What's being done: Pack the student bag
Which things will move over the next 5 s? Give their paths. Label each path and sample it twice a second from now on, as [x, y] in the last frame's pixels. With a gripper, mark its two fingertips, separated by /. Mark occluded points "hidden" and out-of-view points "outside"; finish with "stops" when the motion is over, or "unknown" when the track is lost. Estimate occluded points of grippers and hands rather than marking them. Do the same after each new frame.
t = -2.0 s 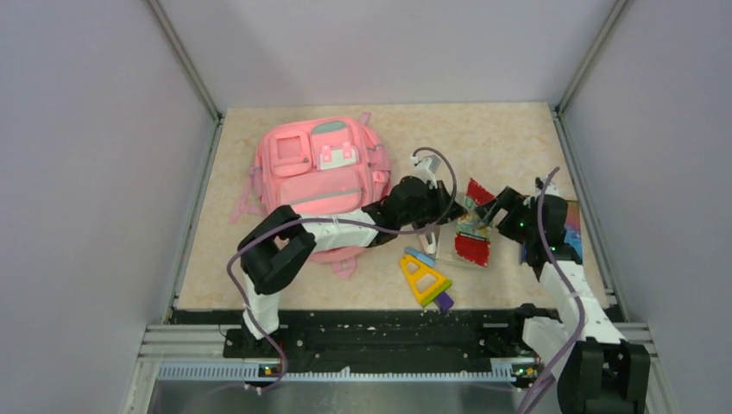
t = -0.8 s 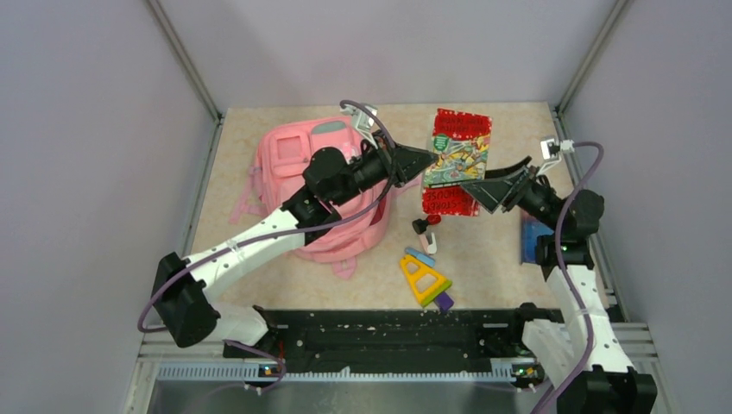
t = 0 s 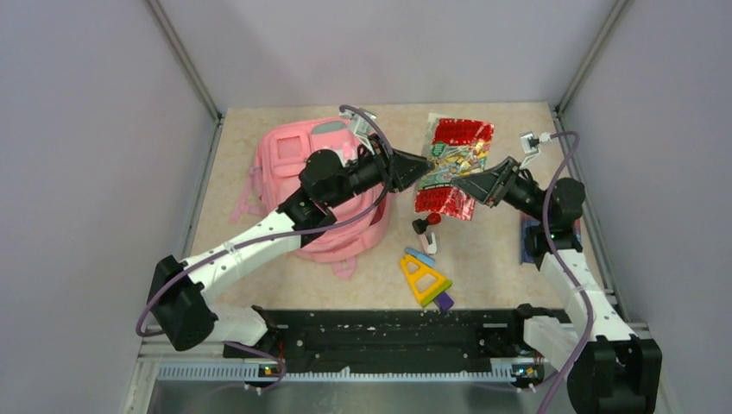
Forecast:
red illustrated book: [454, 168] [478, 172] [477, 184] [476, 184] [435, 201] [394, 219] [353, 236] [342, 238] [346, 213] [340, 192] [333, 179]
robot's left gripper: [429, 161]/[434, 164] [346, 203]/[371, 214] [314, 226]/[343, 239] [318, 234]/[339, 244] [321, 223]/[324, 224] [322, 187]/[322, 187] [316, 184]/[316, 184] [317, 187]/[317, 187] [319, 190]/[319, 190] [322, 188]/[322, 188] [327, 188]/[327, 188]
robot's right gripper: [452, 178]/[453, 177] [475, 180]/[479, 180] [475, 192]/[479, 192] [474, 192]/[478, 193] [472, 195]/[475, 195] [429, 211]/[431, 212] [359, 244]/[359, 244] [345, 247]/[346, 248] [348, 215]/[350, 216] [344, 190]/[345, 192] [332, 172]/[333, 174]

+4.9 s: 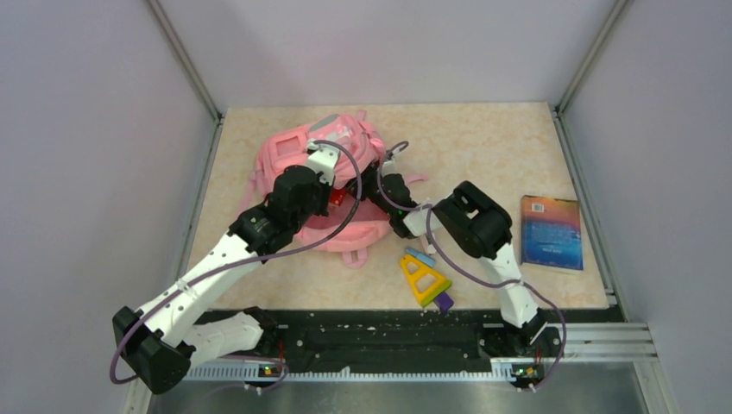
blue and orange book: [551, 233] [551, 233] [551, 233] [551, 233] [551, 233] [551, 233] [540, 232] [497, 233] [469, 233] stops
red and black stamp: hidden hidden hidden hidden hidden [427, 222] [424, 222] [413, 224] [406, 226] [407, 230] [407, 233]
robot's left gripper: [327, 188]/[327, 188] [328, 189]/[328, 189] [325, 187]/[325, 187] [316, 185]/[316, 185] [310, 183]/[310, 183] [307, 183]/[307, 183] [307, 183]/[307, 183] [307, 170]/[328, 176] [405, 190]/[424, 194] [433, 215]/[451, 213] [428, 217]/[449, 215]
robot's right gripper: [333, 174]/[334, 175] [335, 167]/[344, 174] [349, 179]/[363, 187] [383, 196]/[405, 198] [481, 181]/[511, 190] [560, 199]/[586, 220] [551, 207]/[571, 228] [477, 203]/[498, 217] [477, 212]/[500, 225] [473, 221]/[496, 235] [469, 225]/[491, 237]

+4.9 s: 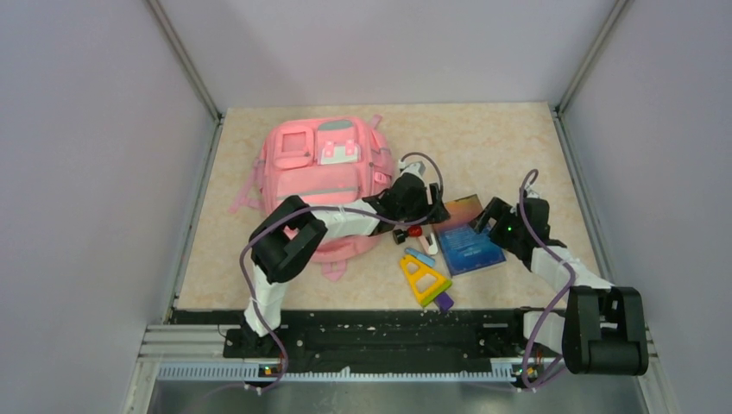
blue and orange book: [468, 236] [463, 233] [451, 230] [450, 231] [450, 230] [457, 216] [460, 196] [458, 198] [461, 218] [455, 235] [443, 239]
yellow triangle ruler: [424, 280] [424, 280] [424, 280] [424, 280] [424, 280] [424, 280] [424, 280] [424, 280] [424, 280] [421, 281] [409, 286]
purple block: [444, 301] [444, 301] [444, 301] [444, 301] [444, 301] [444, 301] [444, 301] [444, 301] [444, 301] [440, 303] [424, 309]
light blue highlighter: [420, 256] [415, 254] [402, 247] [397, 245] stops
small pink-white stapler: [428, 242] [424, 240] [414, 234] [412, 232] [412, 232] [412, 232] [412, 232] [412, 232] [411, 232] [408, 232] [401, 233]
red and black stamp: [407, 233] [406, 230] [402, 221] [400, 218] [400, 218] [400, 218] [400, 218] [400, 218] [400, 218] [400, 218] hidden
robot's left gripper: [428, 218]/[449, 216] [430, 214]/[449, 212] [431, 205]/[436, 204] [433, 204]/[437, 204] [433, 205]/[437, 204] [439, 197]/[454, 198] [403, 181]/[421, 183] [417, 192]/[429, 192] [418, 202]/[430, 200] [419, 215]/[435, 212] [423, 218]/[438, 217]
robot's right gripper: [469, 224]/[491, 237] [464, 222]/[485, 233] [457, 224]/[472, 235] [459, 229]/[467, 237] [461, 229]/[466, 234] [474, 215]/[479, 218] [476, 192]/[480, 194] [473, 176]/[475, 175] [467, 203]/[470, 204] [471, 215]/[475, 216] [461, 231]/[462, 231]

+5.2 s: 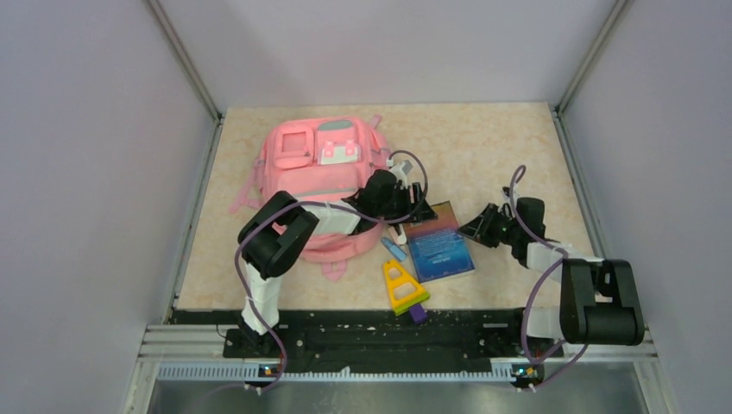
blue and orange book: [438, 241] [436, 241] [434, 240] [432, 240] [429, 240] [430, 239] [432, 236] [436, 233] [439, 231] [442, 195] [435, 183]
robot's left gripper: [423, 218]/[437, 217] [424, 218]/[435, 217] [427, 217]/[436, 216] [428, 218]/[438, 217] [412, 208]/[431, 209] [398, 251]/[418, 248] [399, 252]/[421, 249] [410, 250]/[425, 248] [408, 244]/[428, 245] [395, 183]/[418, 185] [404, 189]/[419, 192]
robot's right gripper: [458, 230]/[461, 232] [449, 230]/[459, 236] [450, 230]/[453, 232] [450, 230]/[450, 230] [456, 204]/[462, 207] [450, 223]/[464, 229] [442, 237]/[455, 242] [436, 229]/[449, 234] [444, 231]/[447, 232] [455, 197]/[458, 198] [451, 185]/[452, 184]

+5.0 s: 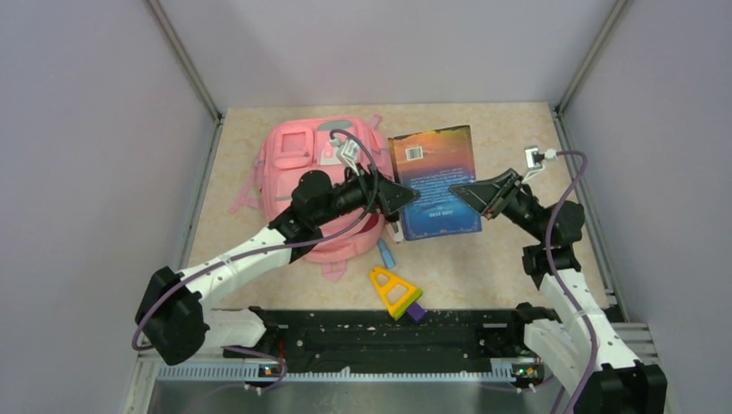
blue and orange book: [435, 183] [422, 190] [409, 198] [405, 196] [413, 181] [436, 193] [442, 209] [441, 213] [434, 216] [399, 240] [363, 244]
robot's left gripper: [405, 189]/[419, 192] [402, 203]/[405, 204] [393, 206]/[396, 208] [392, 203]/[395, 207] [375, 193]/[393, 206] [335, 203]/[362, 219] [321, 217]/[346, 239] [311, 218]/[330, 235] [316, 213]/[316, 213] [320, 188]/[320, 188] [330, 192]/[330, 192]
robot's right gripper: [451, 185]/[452, 184] [442, 187]/[451, 181] [428, 202]/[431, 197] [412, 211]/[410, 209] [416, 191]/[416, 190] [438, 203]/[442, 204] [442, 219]/[447, 219] [441, 221]/[445, 222] [437, 221]/[440, 222] [401, 248]/[404, 249] [363, 253]/[365, 255]

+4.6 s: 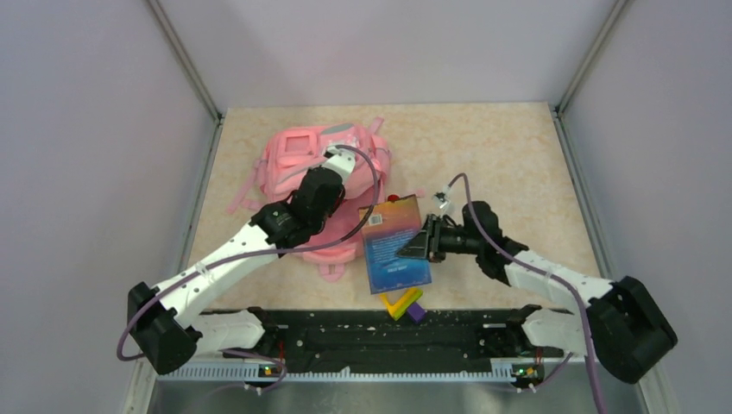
pink backpack: [326, 191] [327, 191] [327, 191] [328, 192] [328, 191] [327, 191] [328, 188] [329, 184] [330, 179] stops
blue and orange book: [395, 244] [360, 242] [350, 217] [345, 195] [340, 189] [336, 183] hidden hidden hidden hidden hidden
small pink-white stapler: hidden hidden [395, 231] [400, 234] [400, 234] [400, 234] [402, 234] [404, 234] [408, 235] [413, 236] hidden
red and black stamp: [392, 208] hidden hidden hidden hidden hidden hidden hidden hidden [431, 205] [438, 203]
robot's left gripper: [320, 188]/[320, 188] [330, 192]/[330, 192] [333, 193]/[333, 193] [337, 192]/[337, 192] [340, 192]/[340, 192] [335, 188]/[335, 188] [341, 191]/[341, 191] [355, 184]/[355, 184] [338, 180]/[365, 182] [315, 225]/[340, 217] [326, 223]/[346, 211]
robot's right gripper: [396, 253]/[399, 254] [360, 248]/[363, 251] [349, 224]/[351, 227] [339, 196]/[341, 200] [333, 177]/[337, 181] [346, 181]/[360, 186] [374, 203]/[392, 201] [386, 224]/[395, 222] [405, 186]/[405, 186] [414, 180]/[431, 180] [371, 230]/[387, 224]

